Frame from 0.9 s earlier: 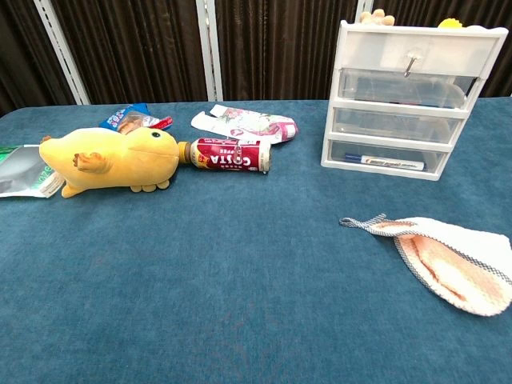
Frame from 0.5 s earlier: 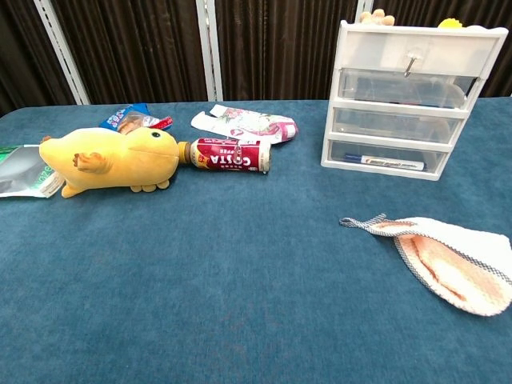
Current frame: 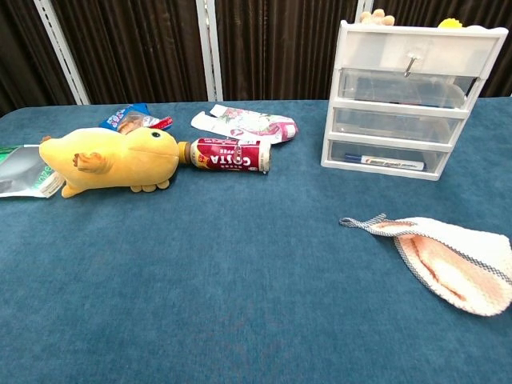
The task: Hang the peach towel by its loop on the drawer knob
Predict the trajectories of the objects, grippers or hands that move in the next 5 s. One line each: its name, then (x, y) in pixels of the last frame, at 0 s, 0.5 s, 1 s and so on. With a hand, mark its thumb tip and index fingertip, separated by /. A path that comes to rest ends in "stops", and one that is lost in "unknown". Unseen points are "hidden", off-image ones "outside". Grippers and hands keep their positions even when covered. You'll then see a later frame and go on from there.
peach towel with checkered trim: (454, 260) (454, 260) (454, 260) (455, 262) (440, 209) (451, 160) (470, 131) (478, 133) stops
black and silver robot hand: outside (450, 264)/(440, 192) (434, 262)/(431, 211) (428, 255)/(444, 246) (424, 174)/(442, 167) (446, 114)/(464, 109) (475, 81)/(493, 74) (490, 82)/(508, 74) (489, 84)/(507, 76) (491, 81)/(508, 74) (495, 82)/(510, 74)

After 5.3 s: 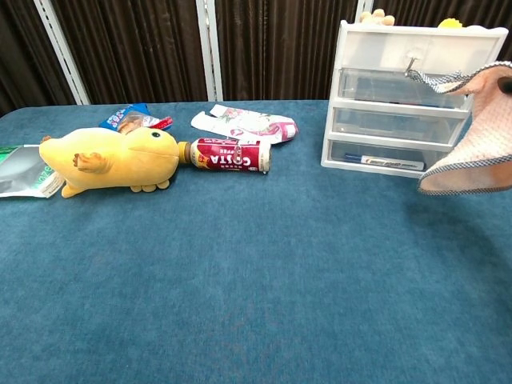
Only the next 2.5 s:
peach towel with checkered trim: (482, 134) (477, 138) (468, 162) (451, 180) (431, 183) (431, 183)
black and silver robot hand: (498, 83)/(510, 76) (487, 90)/(505, 82) (473, 126)/(484, 116) outside outside outside

